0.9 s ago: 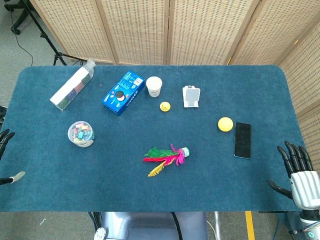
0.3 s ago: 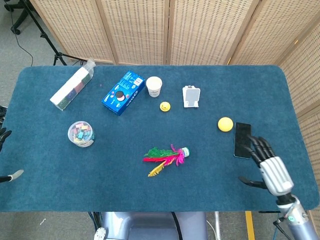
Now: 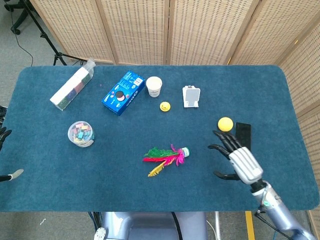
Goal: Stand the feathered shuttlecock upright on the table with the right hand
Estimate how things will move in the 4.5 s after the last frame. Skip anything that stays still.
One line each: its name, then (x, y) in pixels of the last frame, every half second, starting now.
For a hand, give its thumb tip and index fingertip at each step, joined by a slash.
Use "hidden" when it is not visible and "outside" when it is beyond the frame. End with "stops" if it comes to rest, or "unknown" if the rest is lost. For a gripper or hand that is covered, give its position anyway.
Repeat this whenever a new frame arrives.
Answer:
colorful feathered shuttlecock: (166, 158) (166, 158) (166, 158) (166, 158) (166, 160) (150, 146) (166, 149) (177, 152) (186, 148) (189, 146)
right robot hand: (214, 173)/(209, 147) (179, 164)/(172, 146) (162, 161)/(156, 144) (157, 160)/(150, 143) (156, 156)/(153, 148) (156, 150)/(155, 141) (171, 150)/(169, 144) (183, 147)/(181, 142) (196, 140)/(195, 125) (214, 145)/(217, 113)

